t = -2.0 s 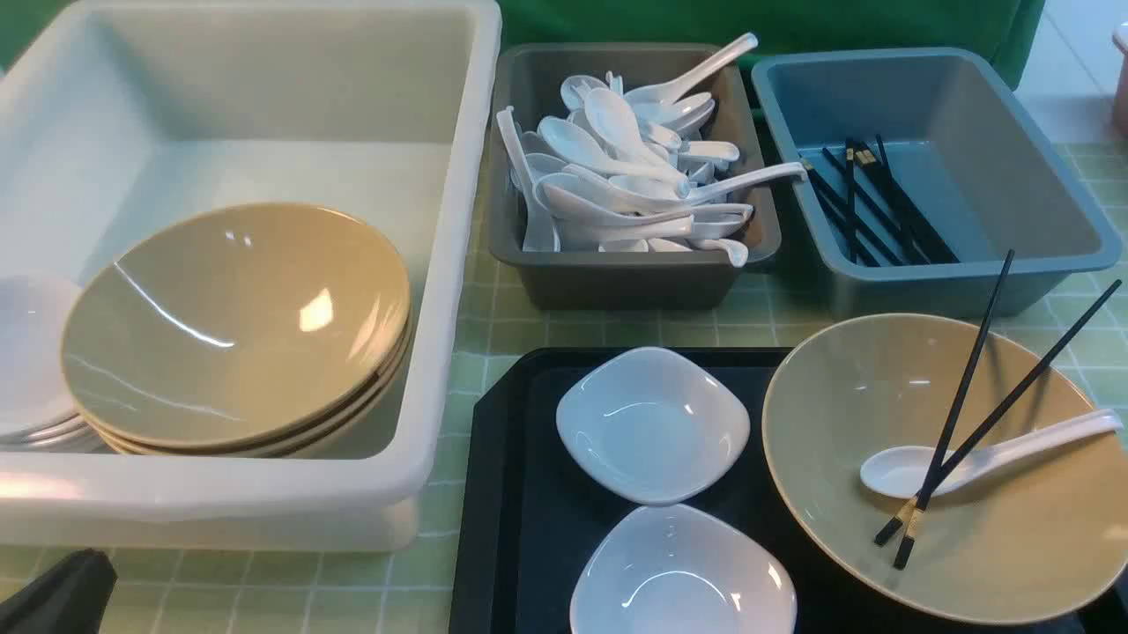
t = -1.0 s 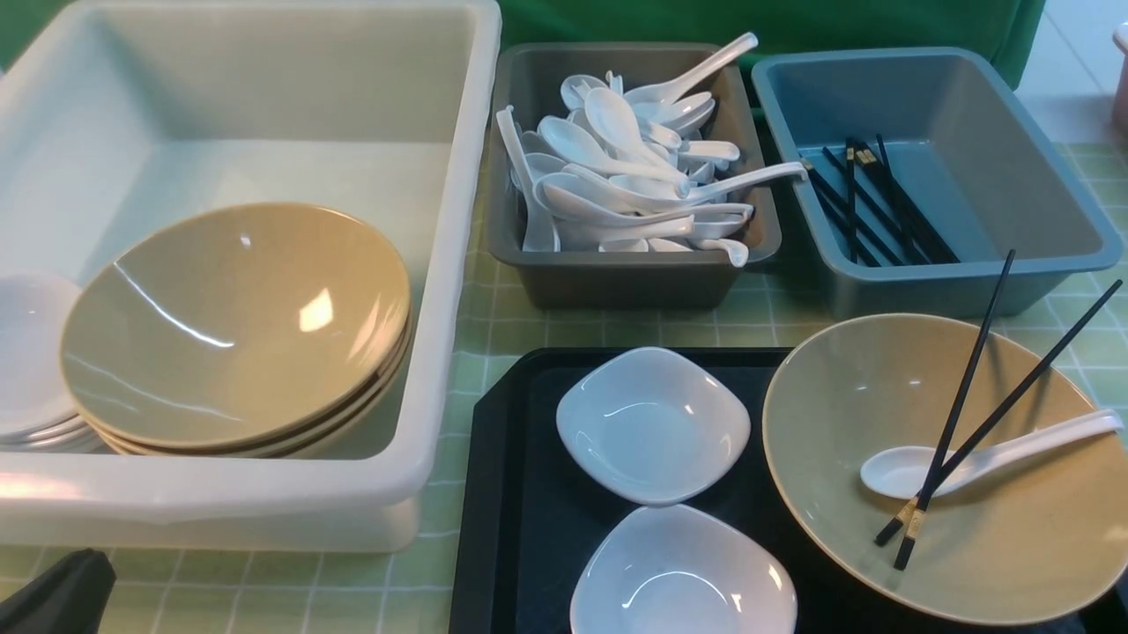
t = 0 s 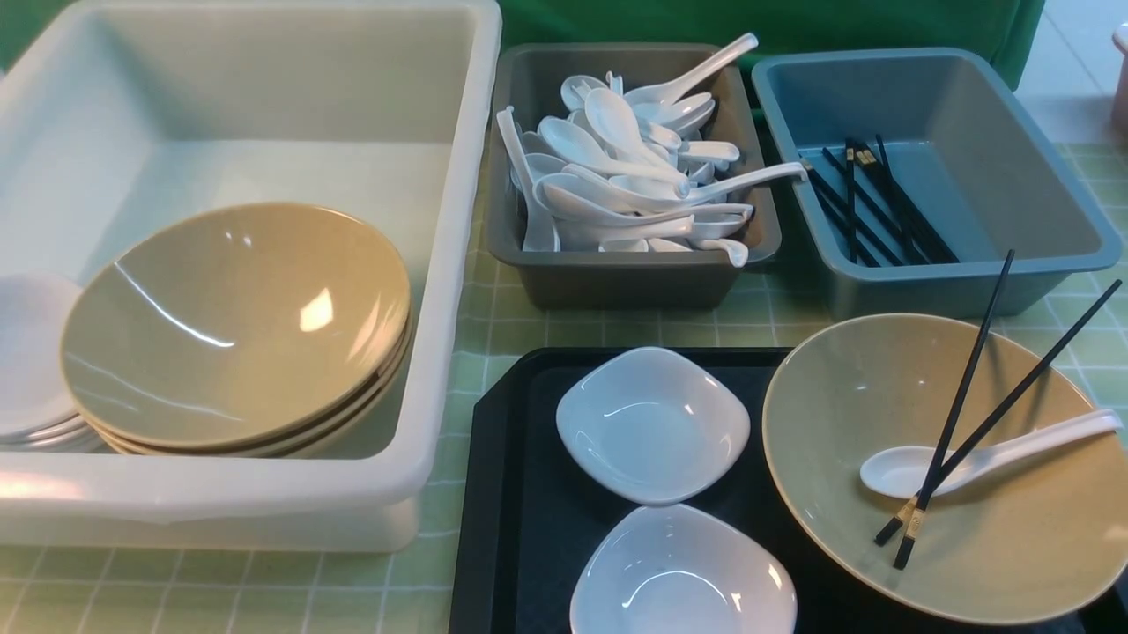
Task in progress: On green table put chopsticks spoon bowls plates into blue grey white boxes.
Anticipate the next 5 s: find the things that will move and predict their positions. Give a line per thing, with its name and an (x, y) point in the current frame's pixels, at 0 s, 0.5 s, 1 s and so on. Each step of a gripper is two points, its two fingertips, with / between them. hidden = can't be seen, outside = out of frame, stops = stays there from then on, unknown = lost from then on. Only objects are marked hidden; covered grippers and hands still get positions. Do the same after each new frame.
black chopstick with gold band: (955, 410) (955, 410) (955, 410) (955, 410) (955, 410) (958, 410) (968, 410) (978, 392) (958, 325) (940, 250) (924, 353)
black chopstick with gold band: (999, 412) (999, 412) (999, 412) (999, 412) (999, 412) (995, 409) (987, 402) (983, 377) (969, 299) (966, 183) (922, 198)
robot's left gripper: outside (61, 147)/(61, 147) (340, 285)/(340, 285) (406, 329)/(406, 329) (413, 337)/(413, 337) stops
robot's right gripper: outside outside (1050, 357)/(1090, 355) (952, 374)/(1004, 390) (967, 332)/(1039, 366) (941, 356)/(1013, 389) (956, 378)/(975, 384) (974, 332)/(985, 335) (952, 257)/(962, 260) (968, 119)/(975, 122) (919, 138)/(926, 141)

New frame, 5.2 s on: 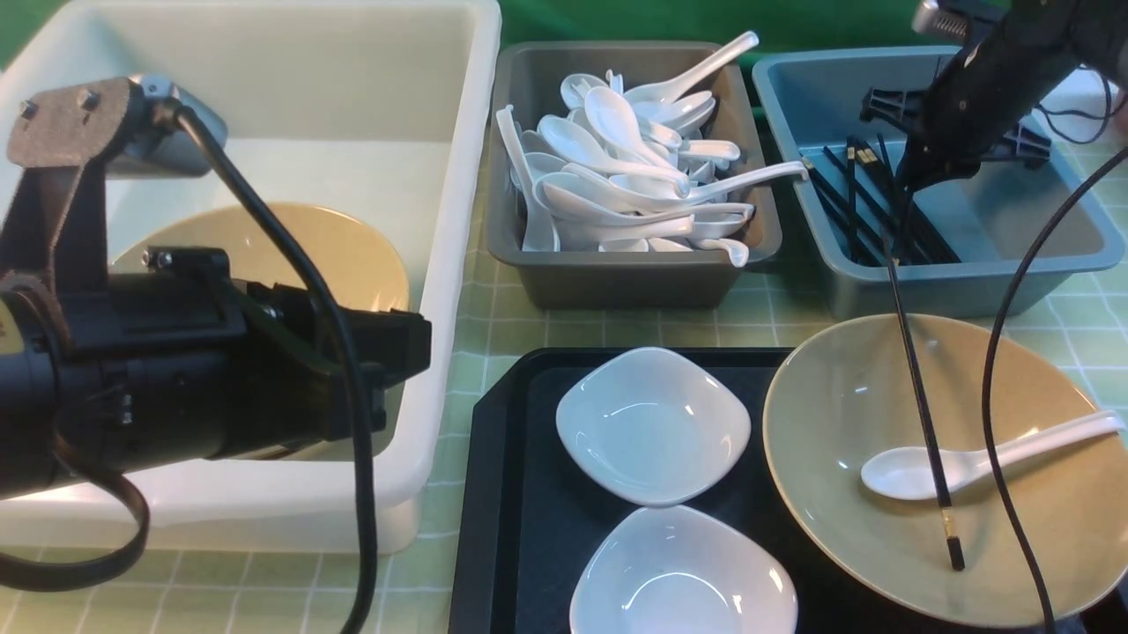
black chopstick with gold band: (918, 394) (917, 392) (918, 394) (919, 390) (919, 278) (916, 97) (902, 217) stops
white soup spoon: (978, 460) (978, 460) (978, 460) (978, 460) (978, 460) (978, 460) (978, 460) (976, 457) (940, 410) (850, 295) (691, 106)
robot's right gripper: (909, 164)/(919, 167) (930, 95)/(985, 104) (902, 365)/(958, 360) (908, 383)/(917, 383) (959, 173)/(968, 174) (912, 108)/(926, 110) (961, 157)/(1004, 125) (1010, 431)/(1000, 374) (986, 447)/(981, 424) (867, 322)/(871, 304) (660, 74)/(675, 69)

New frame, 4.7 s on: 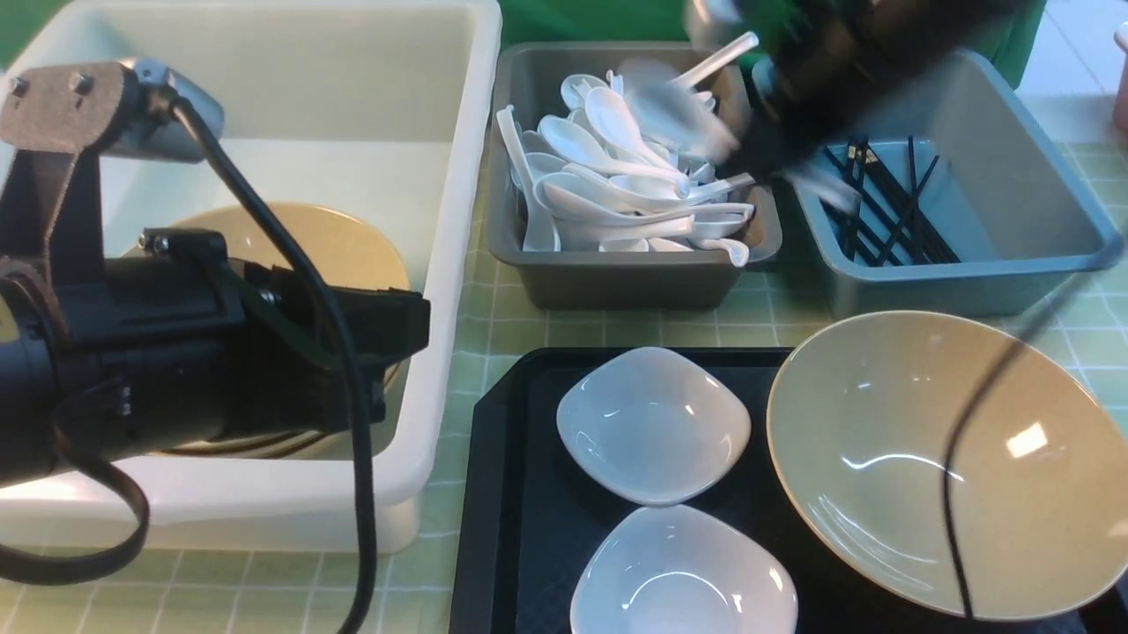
white soup spoon: (726, 137) (668, 85) (664, 104) (663, 107) (663, 107) hidden hidden (663, 107) stops
large tan bowl: (955, 465) (955, 465) (955, 465) (955, 465) (955, 465) (855, 377) (729, 267) (424, 211) (252, 259) (228, 302) (226, 311)
robot's left gripper: (412, 321)/(412, 321) (413, 334)/(413, 334) (414, 338)/(414, 338) (531, 423)/(532, 423) (735, 394)/(798, 414) (784, 408)/(803, 412) (697, 255)/(699, 255) (193, 237)/(195, 235) (85, 304)/(87, 301) (80, 374)/(102, 355) outside/(31, 243)
robot's right gripper: (727, 145)/(739, 131) (669, 92)/(689, 89) outside (1037, 52)/(1044, 46) (1091, 400)/(1094, 397) (1090, 406)/(1094, 402) (1087, 340)/(1092, 333) (921, 206)/(926, 198) (813, 269)/(818, 257) (811, 266)/(818, 252) (858, 271)/(871, 257)

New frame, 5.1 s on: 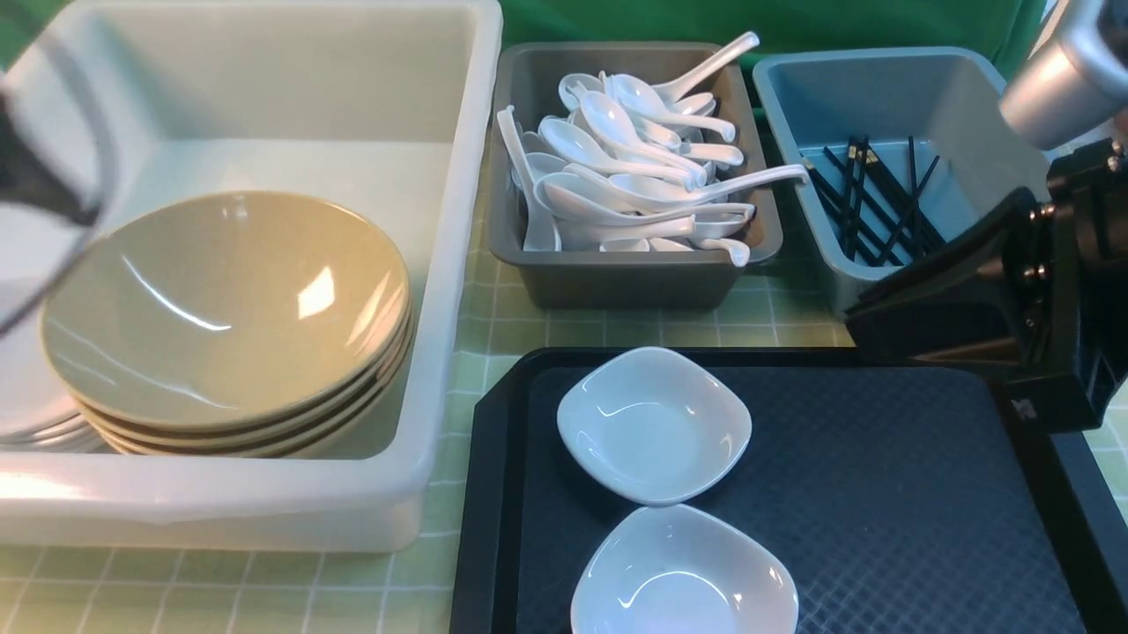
small white dish: (652, 424) (652, 424) (652, 424) (651, 402) (645, 291) (298, 211) (27, 261) (0, 331) (0, 349) stops
small white dish: (682, 599) (682, 599) (682, 599) (683, 602) (689, 621) stops
robot's left gripper: outside/(75, 223) (564, 356)/(636, 382) (570, 361)/(631, 394) (581, 418)/(596, 425) (614, 288)/(616, 288) (178, 181)/(181, 181) outside outside outside outside (249, 211)/(333, 210)
robot's right gripper: (864, 275)/(877, 260) (867, 300)/(881, 282) (867, 312)/(883, 292) (866, 314)/(884, 293) (867, 318)/(885, 295) (807, 269)/(818, 241) (632, 233)/(633, 229) (627, 248)/(628, 245) (629, 258)/(631, 254) (632, 278)/(633, 272) (796, 215)/(800, 209)

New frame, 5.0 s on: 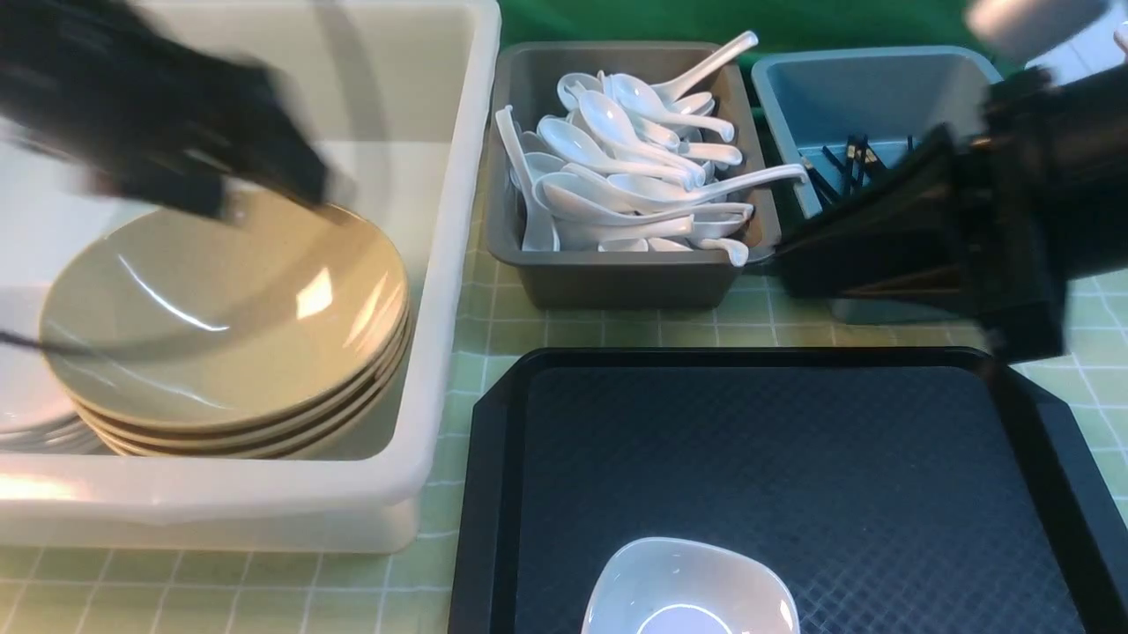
small white dish: (691, 629) (691, 629) (691, 629) (633, 415) (478, 291) (179, 302) (0, 319) (0, 338) (0, 349) stops
robot's left gripper: (249, 211)/(333, 210) (613, 494)/(676, 525) (606, 573)/(653, 597) (643, 560)/(646, 560) (203, 176)/(205, 175) outside outside outside outside (325, 157)/(335, 155) (124, 466)/(124, 466)
robot's right gripper: (796, 215)/(800, 209) (1008, 251)/(1015, 239) (1053, 269)/(1061, 252) (1052, 261)/(1062, 242) (873, 180)/(881, 162) (719, 268)/(720, 265) (687, 299)/(688, 296) (687, 309)/(688, 305) (706, 264)/(708, 258) (1006, 176)/(1016, 174) outside

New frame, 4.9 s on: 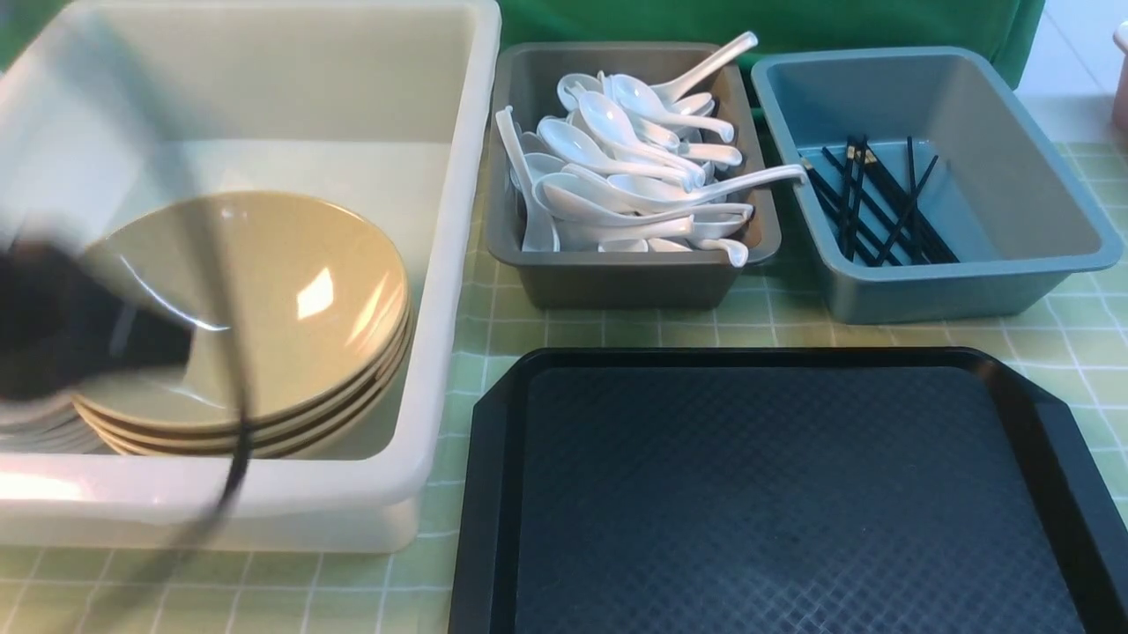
robot's left gripper: (165, 343)/(165, 343) outside outside (20, 525)/(20, 525) (99, 586)/(99, 586) (110, 583)/(110, 583) stops

